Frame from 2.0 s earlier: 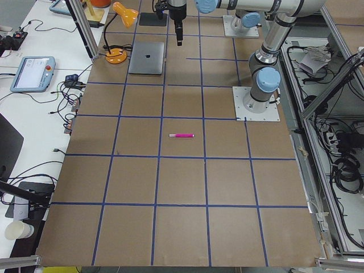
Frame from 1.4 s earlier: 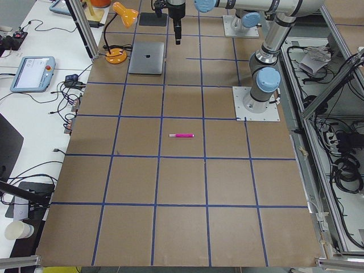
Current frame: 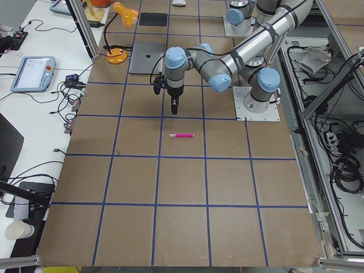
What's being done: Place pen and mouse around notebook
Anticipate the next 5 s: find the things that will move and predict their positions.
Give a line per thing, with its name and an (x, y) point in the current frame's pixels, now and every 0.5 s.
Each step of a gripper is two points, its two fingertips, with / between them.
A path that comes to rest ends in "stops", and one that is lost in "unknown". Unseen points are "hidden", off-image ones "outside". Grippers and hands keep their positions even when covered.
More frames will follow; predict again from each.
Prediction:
pink pen: (181, 135) (181, 135) (181, 135) (180, 127) (179, 119) (178, 109) (177, 87) (180, 76) (182, 65) (184, 57) (185, 57)
white computer mouse: (179, 3) (179, 3) (179, 3) hidden hidden hidden (154, 8) (153, 11) (153, 15) stops
robot's left gripper: (176, 119)/(177, 105) (179, 137)/(180, 124) (180, 141)/(180, 128) (180, 137)/(180, 133) (180, 134)/(180, 132) (177, 112)/(176, 110) (178, 87)/(176, 85) (186, 69)/(184, 69) (186, 60)/(184, 60) (187, 59)/(185, 59) (188, 59)/(181, 58)
robot's right gripper: outside (182, 4)/outside (181, 6)/(181, 0) (181, 7)/(181, 1) (178, 2)/outside outside (156, 14)/(156, 9) (155, 19)/(155, 14) (153, 19)/(154, 13) (151, 7)/outside outside

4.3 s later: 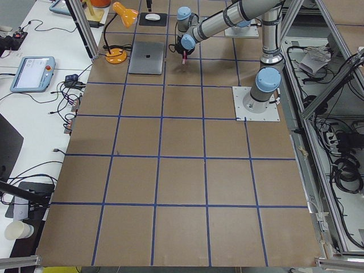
robot's left gripper: (186, 59)/(184, 59) (187, 60)/(184, 60) (187, 54)/(177, 48) (181, 49)/(178, 39) (179, 49)/(178, 37) (179, 47)/(179, 35) (179, 46)/(179, 35) (179, 47)/(179, 35) (180, 46)/(179, 35) (178, 47)/(177, 35) (173, 44)/(173, 33)
robot's right gripper: (151, 11)/(151, 3) outside outside outside outside stops

